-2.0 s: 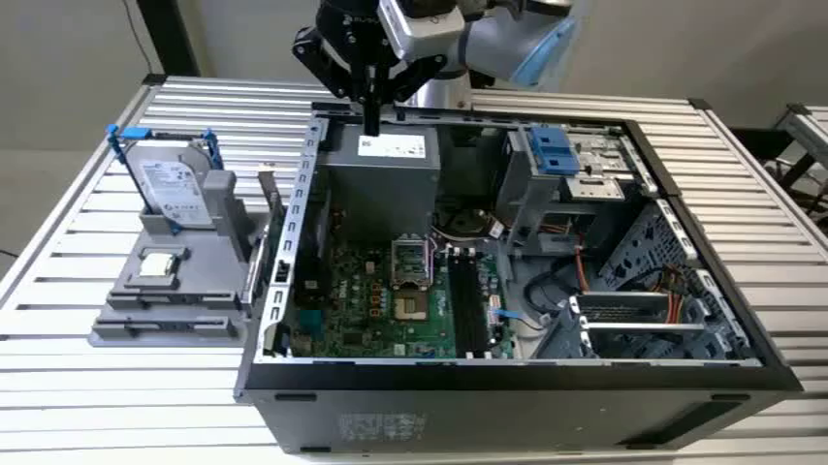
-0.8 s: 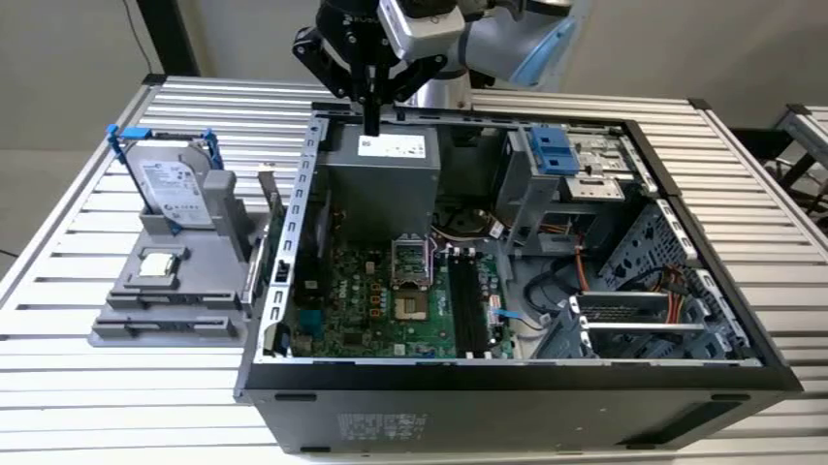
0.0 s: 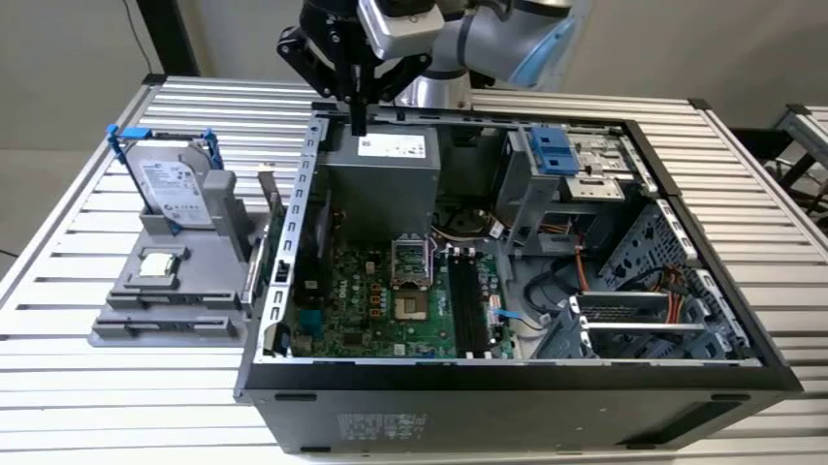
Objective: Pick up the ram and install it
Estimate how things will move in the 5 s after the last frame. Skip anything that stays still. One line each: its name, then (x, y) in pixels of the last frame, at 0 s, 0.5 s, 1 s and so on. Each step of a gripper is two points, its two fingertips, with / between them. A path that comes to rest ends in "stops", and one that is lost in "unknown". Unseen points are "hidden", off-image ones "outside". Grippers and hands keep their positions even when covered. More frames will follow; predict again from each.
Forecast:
gripper: (360, 129)/(360, 129) (348, 129)/(348, 129) (333, 128)/(333, 128) (318, 128)/(318, 128) (305, 127)/(305, 127) (290, 127)/(290, 127) (275, 126)/(275, 126) (262, 126)/(262, 126) (250, 125)/(250, 125) (236, 125)/(236, 125) (222, 124)/(222, 124)

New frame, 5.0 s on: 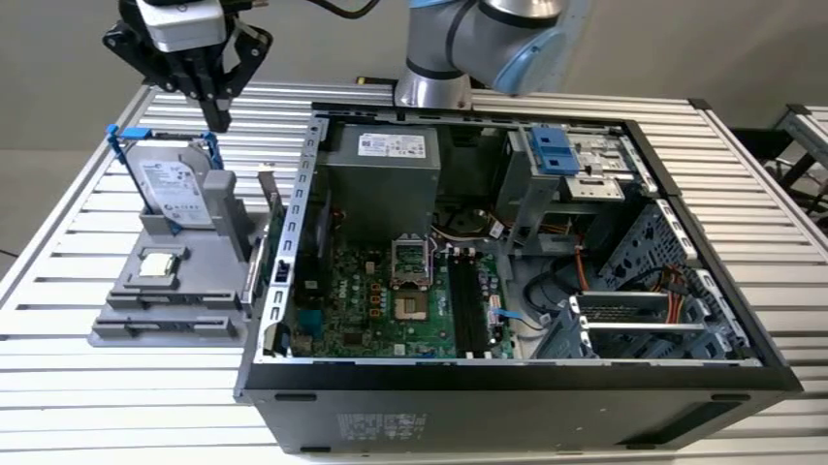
gripper: (222, 124)/(222, 124) (207, 124)/(207, 124) (192, 123)/(192, 123) (178, 123)/(178, 123) (163, 123)/(163, 123) (150, 123)/(150, 123) (142, 122)/(142, 122) (139, 122)/(139, 122) (139, 122)/(139, 122) (135, 126)/(135, 126) (131, 131)/(131, 131)

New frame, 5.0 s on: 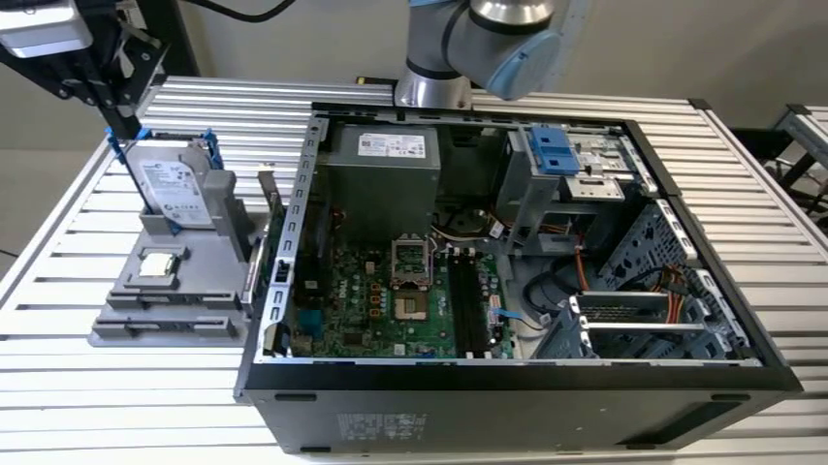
gripper: (131, 131)/(131, 131) (127, 138)/(127, 138) (123, 144)/(123, 144) (118, 150)/(118, 150) (113, 158)/(113, 158) (106, 163)/(106, 163) (97, 167)/(97, 167) (94, 168)/(94, 168) (93, 169)/(93, 169) (89, 174)/(89, 174) (89, 174)/(89, 174)

